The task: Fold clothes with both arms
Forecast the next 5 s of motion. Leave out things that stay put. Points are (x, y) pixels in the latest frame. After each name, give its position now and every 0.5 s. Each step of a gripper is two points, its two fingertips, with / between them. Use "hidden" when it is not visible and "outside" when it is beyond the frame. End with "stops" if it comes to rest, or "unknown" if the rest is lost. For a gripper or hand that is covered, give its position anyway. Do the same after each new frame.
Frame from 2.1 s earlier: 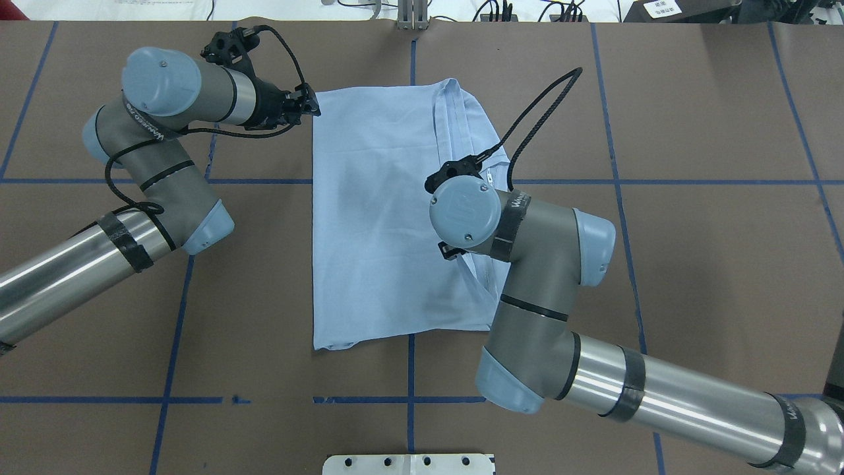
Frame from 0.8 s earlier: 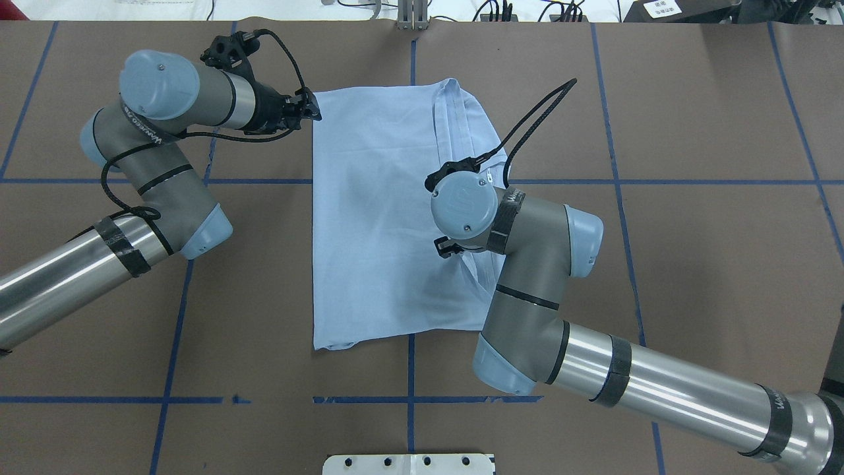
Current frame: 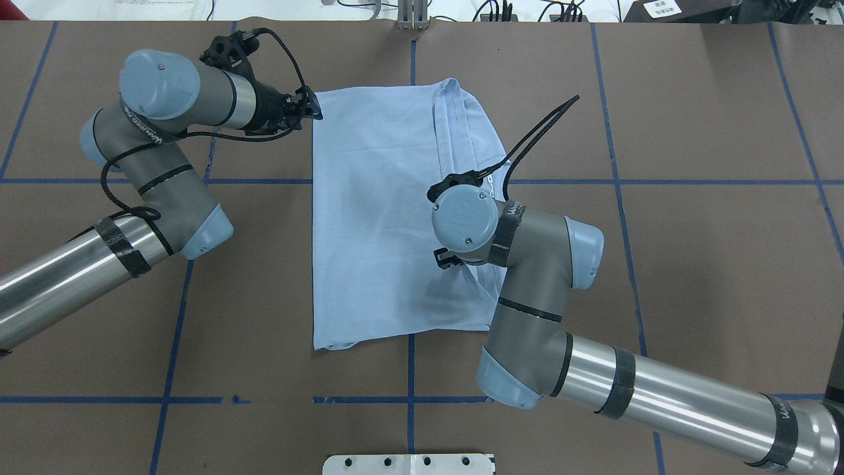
robot's right gripper: (461, 259)/(500, 244) (517, 259)/(555, 242) (514, 241)/(554, 223) (454, 195)/(494, 182) (462, 168)/(499, 157) (476, 141)/(516, 132) (459, 196)/(503, 207) (468, 260)/(503, 288) (478, 287)/(511, 315) (484, 293)/(511, 315) (490, 299)/(506, 312)

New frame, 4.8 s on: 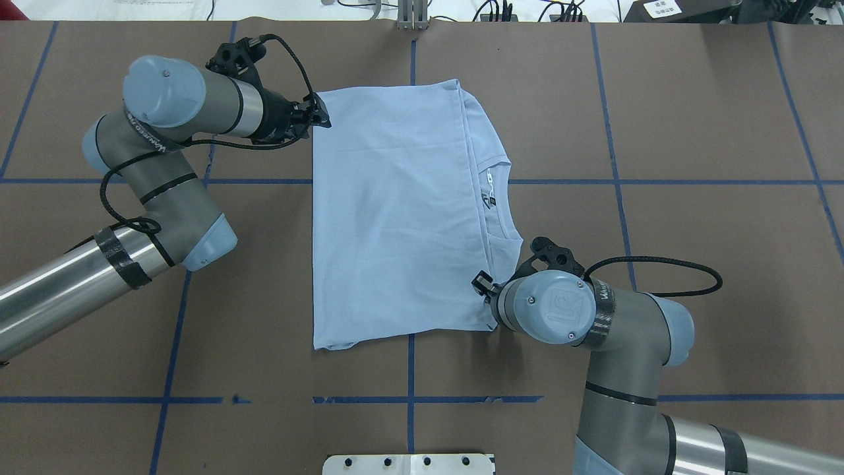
light blue T-shirt: (405, 215) (405, 215) (405, 215) (410, 220) (420, 232) (422, 235) (422, 235) (423, 238) (428, 250) (437, 251) (442, 243)
robot's left gripper: (308, 132)/(328, 122) (308, 133)/(329, 123) (310, 133)/(330, 122) (318, 195)/(338, 182) (325, 320)/(351, 301) (312, 369)/(338, 351) (317, 374)/(338, 359) (328, 370)/(335, 366) (336, 374)/(337, 374) (336, 377)/(337, 377) (349, 265)/(350, 265)
robot's right gripper: (490, 298)/(507, 312) (491, 301)/(502, 310) (492, 305)/(494, 307) (508, 316)/(509, 317) (511, 328)/(512, 330) (511, 330)/(513, 331) (512, 329)/(514, 331) (512, 329)/(513, 330) (514, 354)/(516, 355) (537, 359)/(539, 360) (527, 261)/(529, 262)

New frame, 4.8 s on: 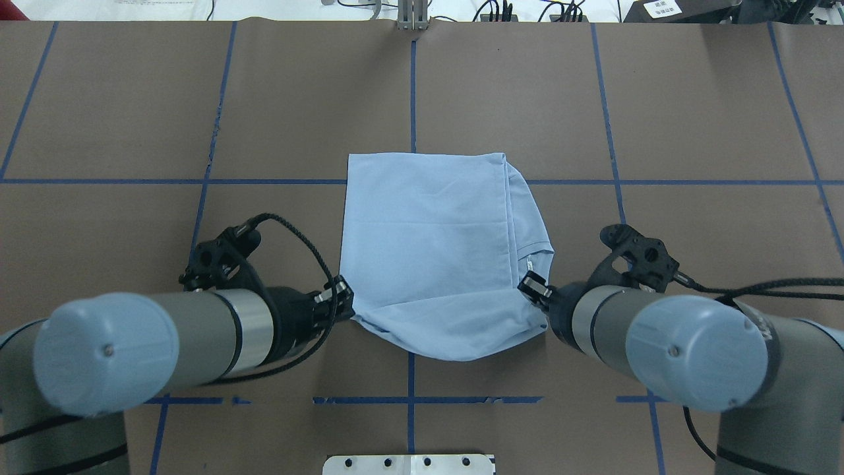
light blue T-shirt: (442, 252) (443, 231) (444, 210) (444, 199) stops
robot's left gripper: (348, 310)/(348, 310) (343, 208)/(344, 207) (336, 150)/(337, 149) (308, 92)/(327, 86) (266, 105)/(285, 101) (196, 108)/(216, 107) (56, 88)/(78, 94) outside outside outside outside
robot's right gripper: (536, 301)/(538, 302) (523, 218)/(525, 219) (506, 161)/(508, 162) (513, 85)/(533, 93) (567, 65)/(611, 79) (581, 85)/(625, 100) (668, 117)/(715, 125) (802, 141)/outside (836, 143)/outside (841, 155)/outside outside

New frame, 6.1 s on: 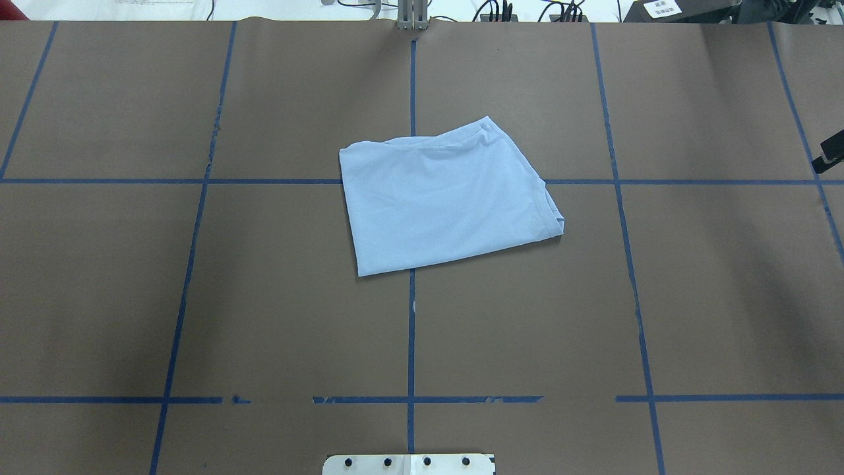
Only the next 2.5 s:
robot's right gripper: (819, 169)/outside (834, 181)/outside (832, 176)/outside (822, 165)/outside (820, 161)/outside (818, 155)/outside

